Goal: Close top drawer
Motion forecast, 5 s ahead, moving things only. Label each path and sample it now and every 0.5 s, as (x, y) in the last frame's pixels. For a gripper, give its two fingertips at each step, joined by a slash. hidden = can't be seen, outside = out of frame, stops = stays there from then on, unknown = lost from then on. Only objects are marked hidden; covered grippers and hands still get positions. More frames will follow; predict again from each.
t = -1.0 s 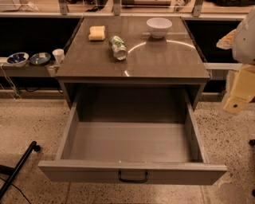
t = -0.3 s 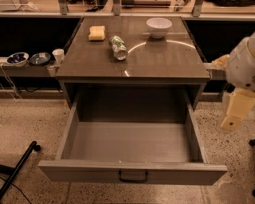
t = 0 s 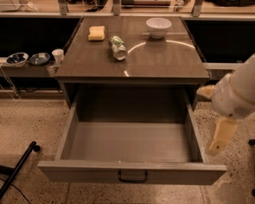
grey drawer with black handle: (132, 136) (132, 136) (132, 136) (132, 134) (132, 128) (132, 119) (132, 113) stops
robot gripper with yellow fingers: (197, 92)/(209, 153) (182, 122)/(191, 179) (170, 134)/(177, 180) (164, 135)/(168, 171) (162, 125)/(166, 159) (161, 119)/(163, 145) (165, 112)/(165, 140) (168, 116)/(168, 143) (167, 143)/(168, 147) (164, 149)/(165, 153) (162, 148)/(163, 152)

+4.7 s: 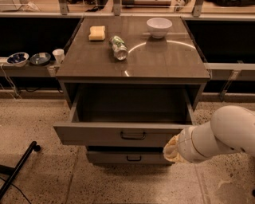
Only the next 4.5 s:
grey drawer with black handle: (132, 111) (132, 111) (132, 111) (132, 107) (132, 103) (132, 99) (132, 96) (133, 94) stops
robot gripper with yellow fingers: (164, 151)/(165, 155) (162, 146)/(163, 150) (160, 141)/(161, 145) (158, 135)/(159, 139) (155, 128)/(156, 131) (153, 121)/(154, 124) (153, 116)/(153, 119) (153, 113)/(153, 116) (153, 111)/(153, 114) (153, 110)/(153, 113)

